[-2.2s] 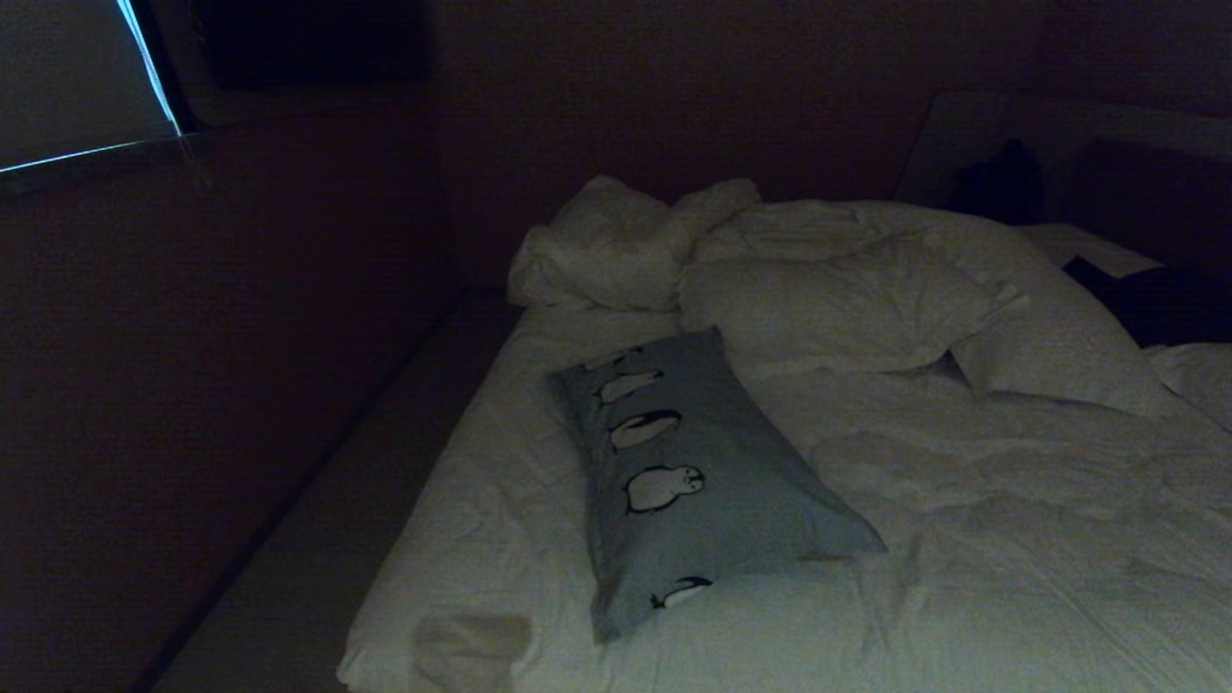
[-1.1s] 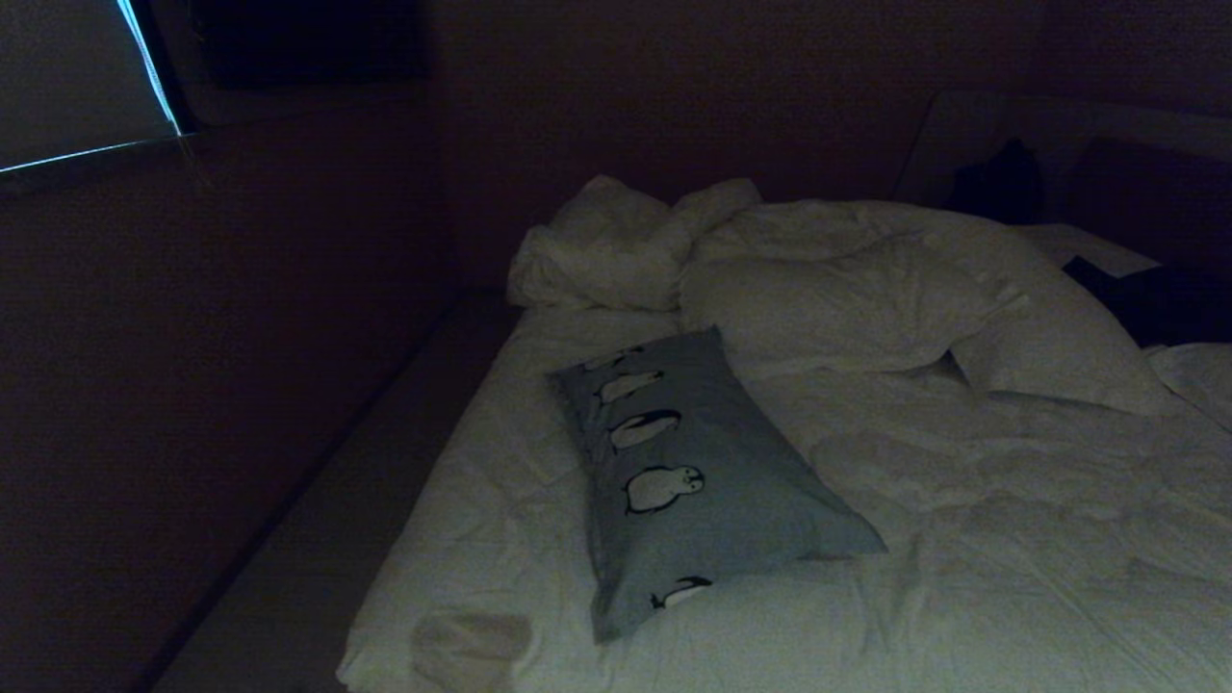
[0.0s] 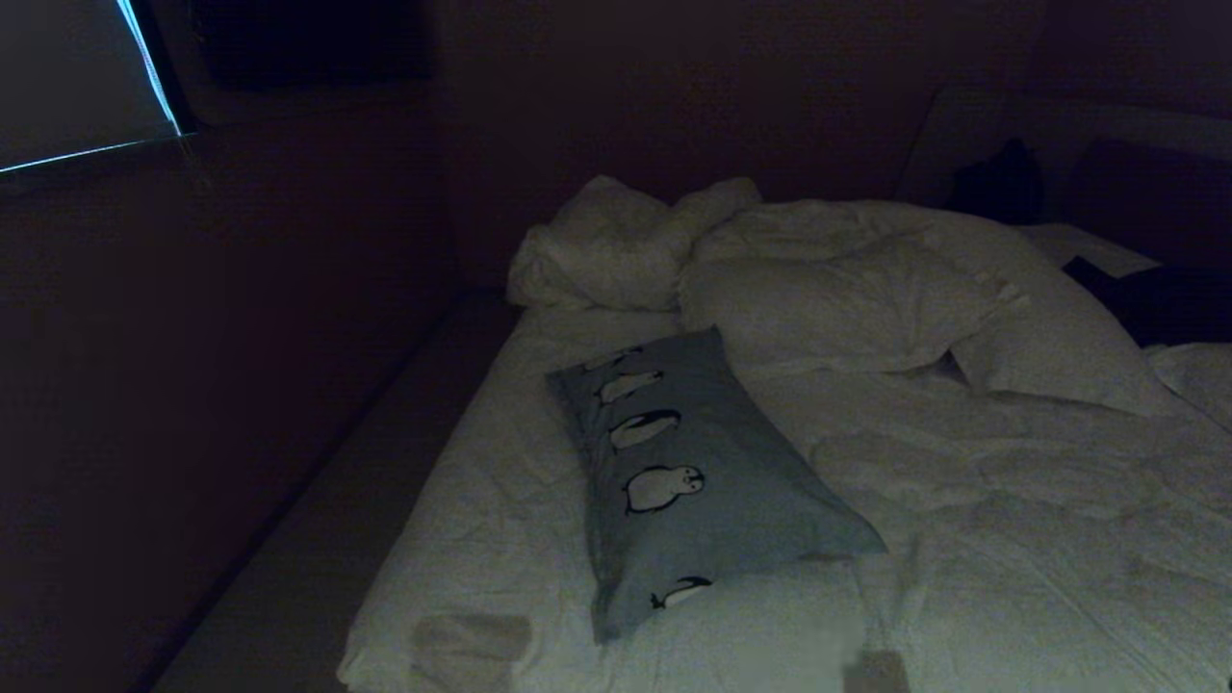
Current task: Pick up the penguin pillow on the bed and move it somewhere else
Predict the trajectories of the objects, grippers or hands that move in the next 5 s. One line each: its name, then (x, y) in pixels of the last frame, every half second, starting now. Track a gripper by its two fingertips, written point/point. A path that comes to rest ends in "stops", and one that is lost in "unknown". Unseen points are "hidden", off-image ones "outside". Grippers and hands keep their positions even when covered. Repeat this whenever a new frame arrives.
robot's right gripper: (1229, 661)/(1229, 660) (1014, 518)/(1014, 517) (870, 414)/(871, 413) (779, 406)/(779, 406) (760, 417)/(767, 415) (716, 445)/(759, 431) (693, 475)/(749, 457) (688, 500)/(744, 480) (691, 509)/(742, 490) (709, 501)/(726, 494) (727, 470)/(728, 470)

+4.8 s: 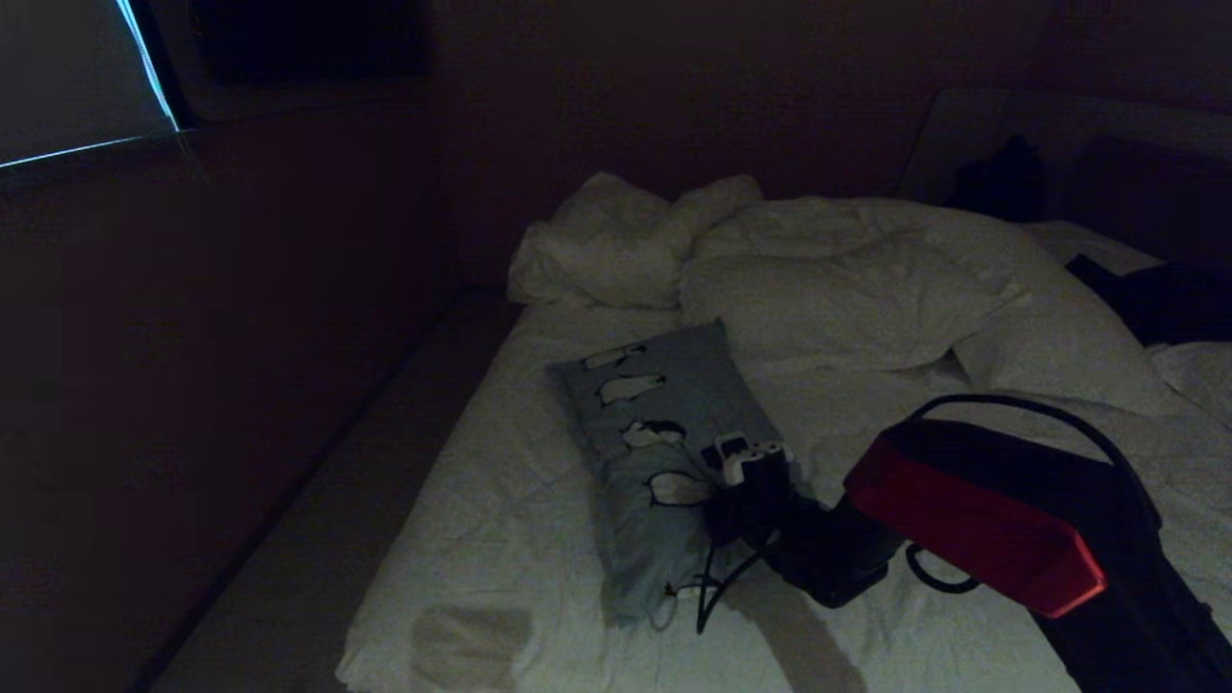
blue penguin pillow: (695, 466) (704, 448) (735, 418) (803, 391) (891, 335) (946, 293) (993, 260) (1029, 247) (1041, 244) (1048, 242) (1050, 240)
robot's right gripper: (723, 484)/(723, 484) (733, 443)/(734, 442) (775, 376)/(775, 376) (813, 317)/(813, 317) (890, 242)/(891, 242) (962, 187)/(963, 187) (1039, 135)/(1040, 135) (1092, 113)/(1093, 113) (1103, 111)/(1104, 111) (1108, 112)/(1109, 112) (1118, 103)/(1118, 103)

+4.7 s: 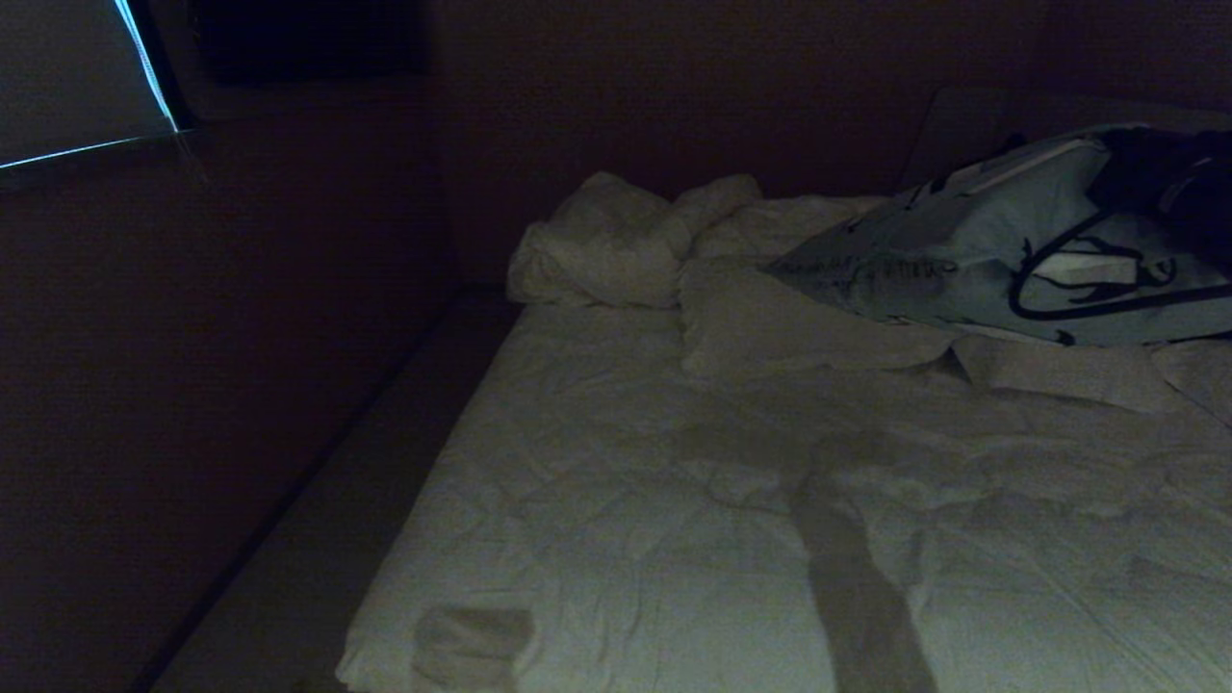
blue penguin pillow: (1053, 241) (1048, 239) (1049, 239) (1057, 238) (1066, 237) (1072, 237) (1072, 237) (1071, 238) (1074, 244) (1094, 275) (1102, 307)
robot's right gripper: (1118, 107)/(1118, 107) (1120, 103)/(1120, 103) (1125, 102)/(1126, 102) (1133, 102)/(1133, 102) (1157, 97)/(1157, 97) (1163, 96)/(1164, 96) (1167, 96)/(1168, 96) (1160, 99)/(1161, 99) (1158, 105)/(1158, 105) (1174, 146)/(1174, 146) (1169, 195)/(1170, 195)

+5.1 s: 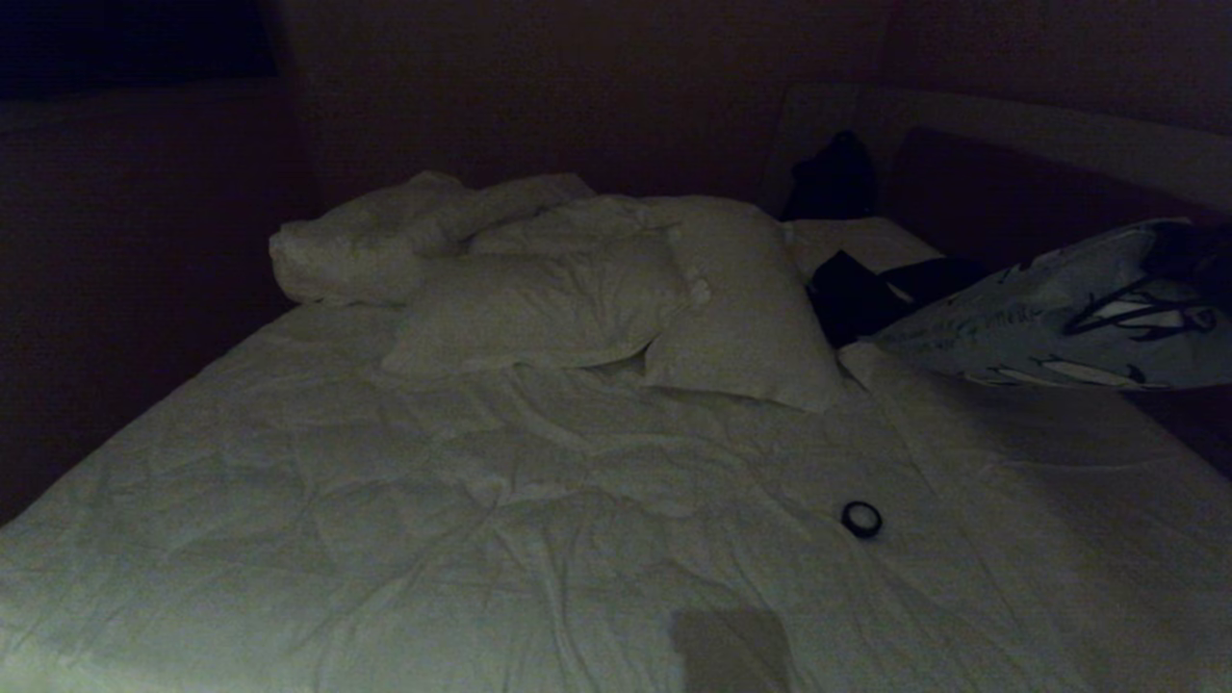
blue penguin pillow: (1103, 312) (1108, 322) (1116, 330) (1132, 328) (1132, 333) (1133, 323) (1133, 323) (1125, 333) (1121, 325) (1124, 330) (1125, 344)
robot's right gripper: (1167, 199)/(1167, 199) (1156, 223)/(1157, 223) (1174, 227)/(1174, 227) (1201, 218)/(1202, 218) (1183, 236)/(1184, 236) (1197, 216)/(1198, 216) (1203, 216)/(1203, 216) (1188, 231)/(1189, 231) (1195, 223)/(1196, 223) (1209, 225)/(1209, 226) (1205, 250)/(1205, 250)

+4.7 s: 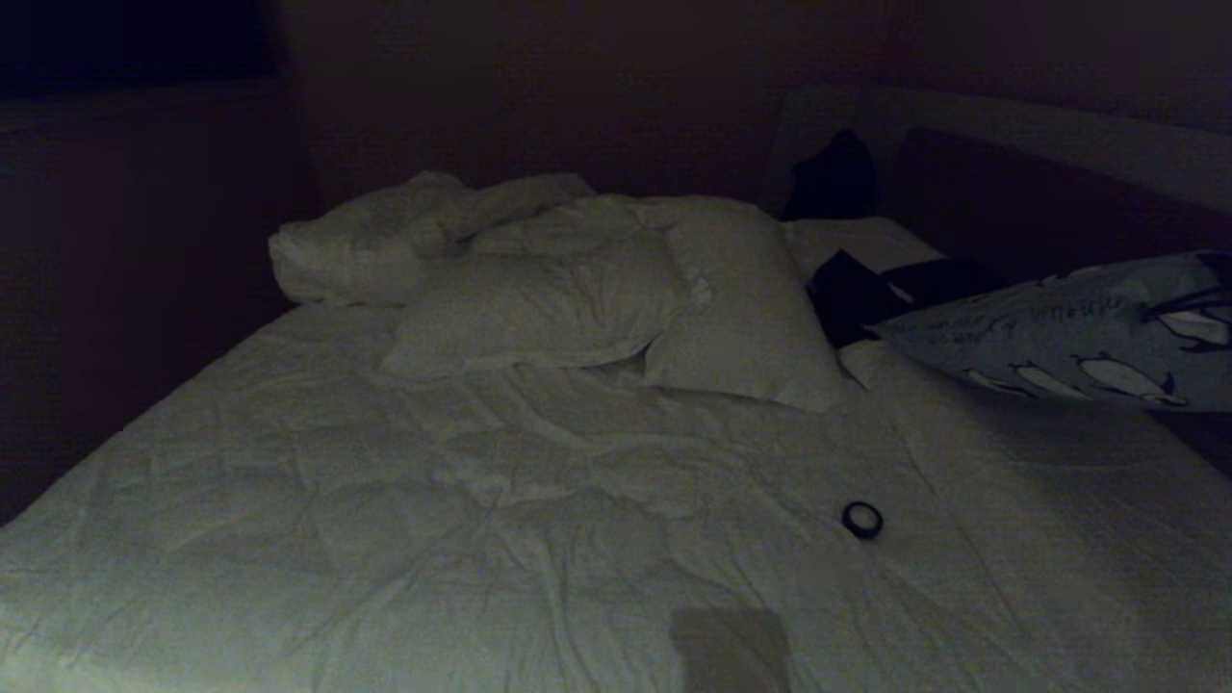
blue penguin pillow: (1126, 333) (1124, 354) (1122, 375) (1123, 395) (1119, 415) (1112, 430) (1097, 449) stops
robot's right gripper: (1213, 234)/(1214, 234) (1194, 266)/(1195, 266) (1190, 301)/(1191, 301) (1230, 327)/(1230, 327) outside outside (1222, 403)/outside (1209, 348)/outside (1125, 262)/(1125, 262) (1079, 217)/(1079, 217) (1036, 197)/(1037, 197)

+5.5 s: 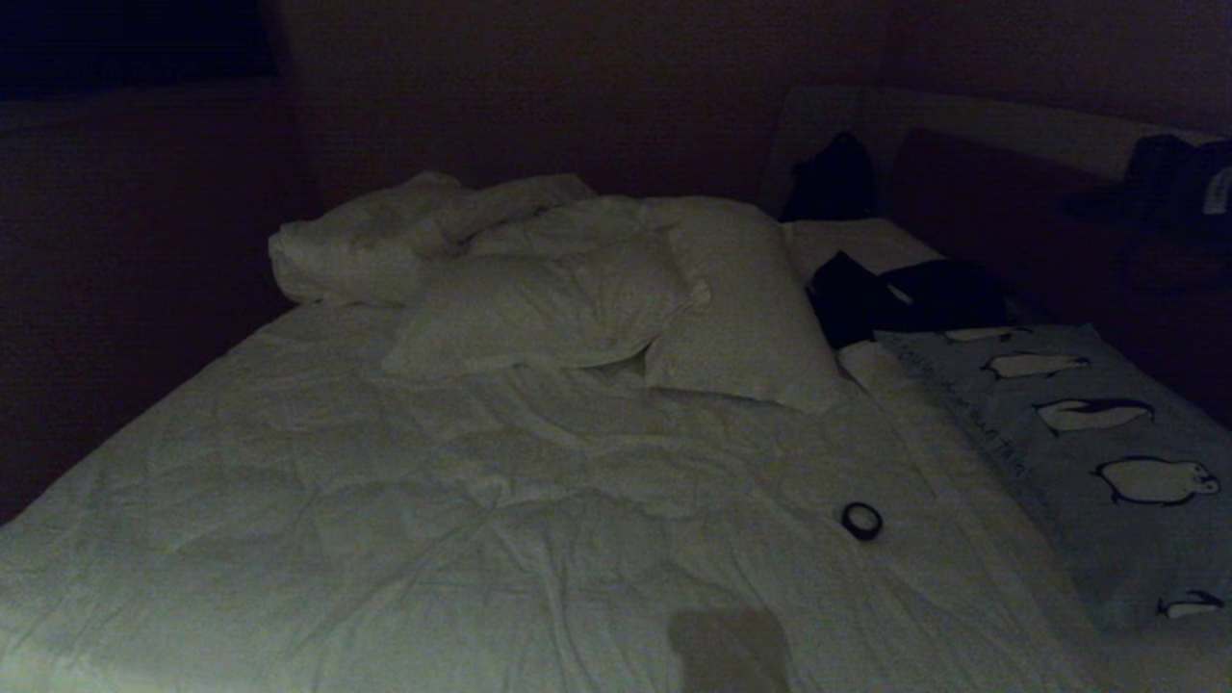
robot's right gripper: (1056, 190)/(1056, 191) outside outside outside outside outside outside outside outside outside outside

